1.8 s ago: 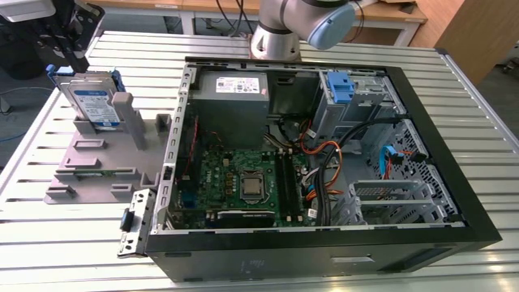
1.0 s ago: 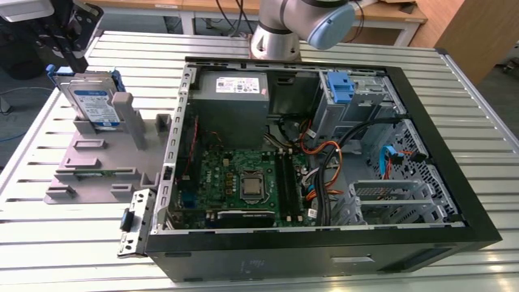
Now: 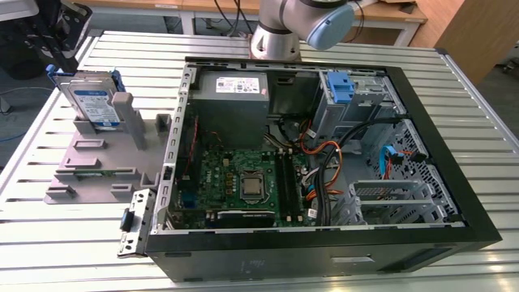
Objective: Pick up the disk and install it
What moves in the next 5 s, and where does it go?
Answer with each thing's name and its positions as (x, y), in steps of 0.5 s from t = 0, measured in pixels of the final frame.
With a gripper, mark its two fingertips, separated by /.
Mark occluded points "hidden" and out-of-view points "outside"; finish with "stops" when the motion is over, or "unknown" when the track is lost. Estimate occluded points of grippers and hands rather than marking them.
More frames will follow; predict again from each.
black robot gripper: (69, 71)/(74, 68) (63, 71)/(69, 68) (58, 71)/(63, 68) (58, 72)/(63, 69) (57, 72)/(63, 69) (57, 73)/(62, 70) (56, 75)/(61, 71) (55, 77)/(60, 73) (55, 79)/(60, 75) (58, 77)/(63, 73) (62, 75)/(67, 71)

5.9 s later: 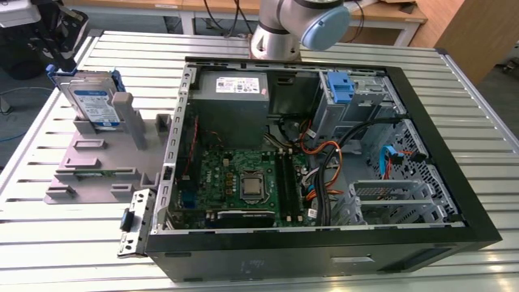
black robot gripper: (67, 71)/(73, 68) (70, 71)/(76, 68) (73, 70)/(78, 67) (75, 69)/(81, 67) stops

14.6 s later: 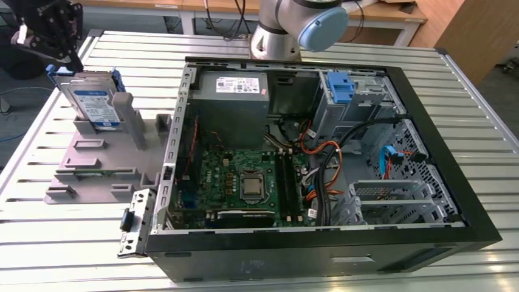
black robot gripper: (75, 72)/(80, 70) (77, 72)/(82, 70) (79, 73)/(83, 70) (81, 73)/(85, 71) (82, 73)/(86, 71) (82, 73)/(86, 71) (79, 76)/(87, 67) (76, 79)/(89, 64) (76, 80)/(89, 63) stops

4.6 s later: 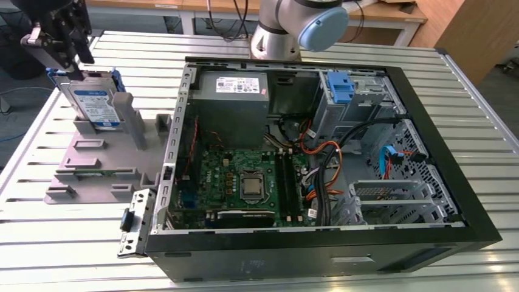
black robot gripper: (78, 80)/(90, 63) (79, 83)/(91, 66) (81, 86)/(91, 69) (83, 89)/(91, 72) (84, 91)/(92, 75) stops

